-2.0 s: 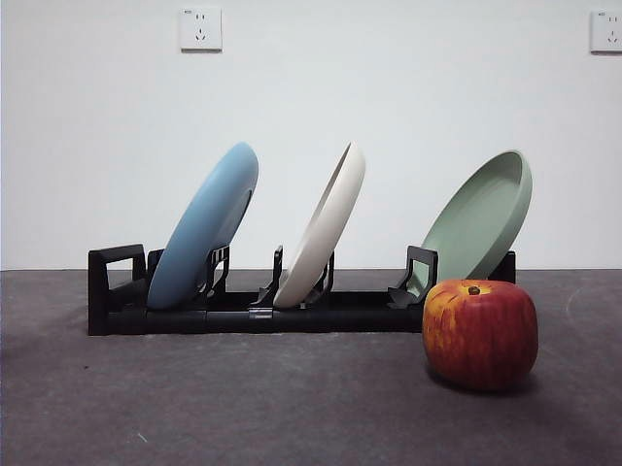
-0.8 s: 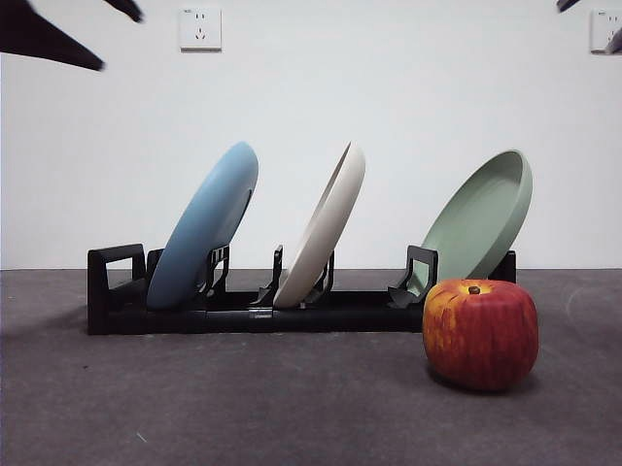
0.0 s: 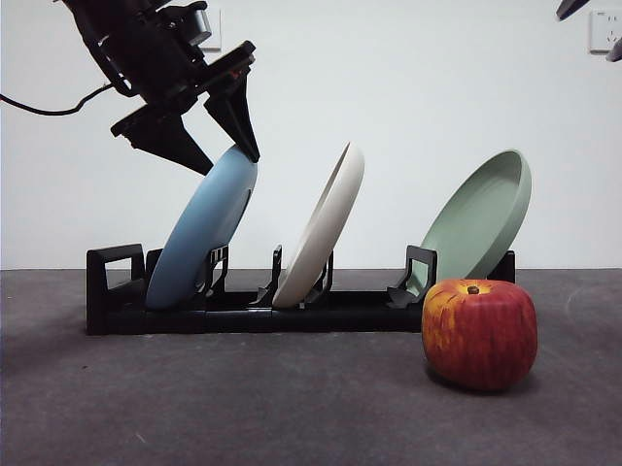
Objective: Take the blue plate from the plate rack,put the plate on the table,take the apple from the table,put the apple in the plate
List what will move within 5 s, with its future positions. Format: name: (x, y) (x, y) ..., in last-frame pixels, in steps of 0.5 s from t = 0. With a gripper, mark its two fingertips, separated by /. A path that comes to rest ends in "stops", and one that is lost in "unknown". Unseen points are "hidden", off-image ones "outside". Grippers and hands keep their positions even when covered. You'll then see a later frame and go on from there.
blue plate: (203, 226) (205, 191) (119, 37) (115, 124) (173, 293) (212, 377) stops
red apple: (480, 335) (480, 335) (480, 335) (480, 335) (480, 335) (480, 335) (480, 335) (480, 335) (357, 188) (223, 221) (223, 330)
left gripper: (215, 176)/(257, 161) (236, 133)/(246, 137) outside (170, 135)/(181, 142) (229, 286)/(239, 299) (299, 279)/(354, 327) outside outside outside outside outside
right gripper: (558, 18)/(607, 59) (560, 21)/(610, 62) (592, 51)/(620, 85) (587, 53)/(620, 87) (580, 51)/(620, 85) (561, 48)/(620, 83) (449, 170)/(547, 203) (417, 357)/(538, 335) (295, 201)/(401, 208) (152, 254)/(267, 240) (157, 367)/(272, 338)

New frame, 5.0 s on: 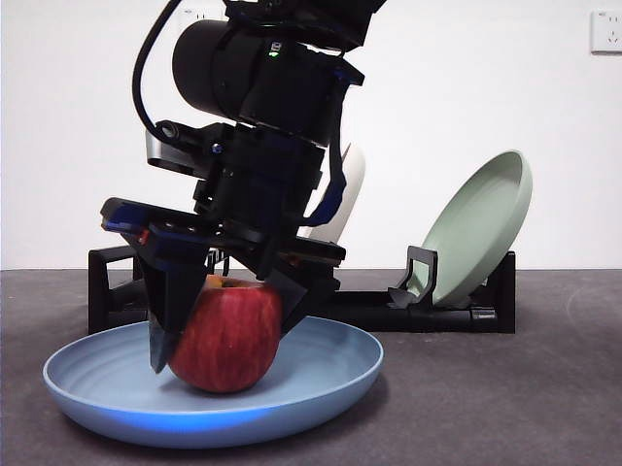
red apple: (224, 334) (206, 334) stops
left gripper: outside outside outside outside (79, 36)/(86, 25) (102, 68)/(110, 55) (28, 26)/(35, 14) outside outside outside outside
right gripper: (157, 371)/(272, 342) (135, 231)/(263, 249) outside outside (513, 54)/(518, 64) (536, 91)/(541, 102) (536, 91)/(541, 102) (536, 91)/(541, 102) (536, 91)/(541, 102) (538, 91)/(543, 102) (609, 87)/(614, 97)

